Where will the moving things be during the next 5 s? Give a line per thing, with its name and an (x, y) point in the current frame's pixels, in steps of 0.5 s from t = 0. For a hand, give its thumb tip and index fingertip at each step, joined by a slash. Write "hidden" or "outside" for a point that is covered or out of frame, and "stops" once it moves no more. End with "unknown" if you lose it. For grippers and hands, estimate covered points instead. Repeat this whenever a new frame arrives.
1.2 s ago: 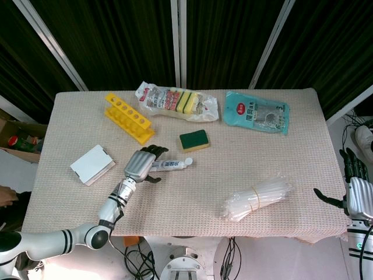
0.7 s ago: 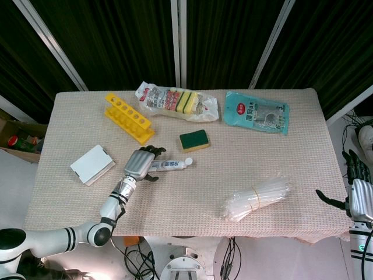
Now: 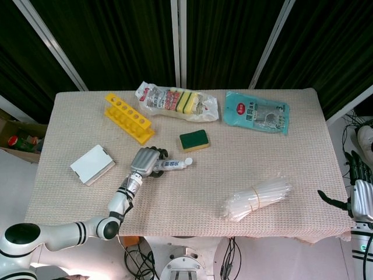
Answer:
white toothpaste tube: (168, 166) (168, 166) (170, 164) (187, 163) (207, 160) (203, 158) (202, 154) (202, 152) (200, 152) (196, 152) (192, 153)
left robot hand: (163, 172)/(167, 156) (163, 172)/(164, 160) (168, 170)/(168, 159) (185, 169)/(185, 157) (205, 168)/(205, 155) (201, 167)/(203, 152) (200, 163)/(201, 149) (200, 159)/(198, 147) (199, 158)/(196, 146) (197, 158)/(194, 146) (195, 159)/(191, 146)
right robot hand: (318, 191)/(344, 152) (317, 191)/(344, 153) (317, 192)/(343, 153) (277, 181)/(296, 137) (214, 166)/(223, 112) (180, 160)/(182, 113) (188, 154)/(191, 110) (195, 150)/(202, 108) (194, 150)/(199, 110) (190, 149)/(194, 110) (186, 149)/(188, 111)

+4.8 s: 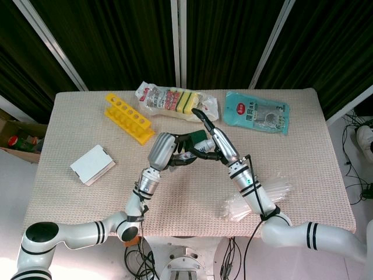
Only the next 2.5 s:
white toothpaste tube: (193, 153) (189, 153) (179, 154) (175, 156) (184, 161) (184, 162)
left robot hand: (195, 158)/(192, 146) (195, 160)/(190, 147) (185, 159)/(178, 148) (169, 159)/(163, 137) (135, 168)/(126, 129) (92, 179)/(77, 141)
right robot hand: (189, 149)/(192, 110) (181, 150)/(183, 112) (219, 140)/(225, 100) (269, 136)/(280, 101) (292, 154)/(309, 121) (301, 172)/(328, 139)

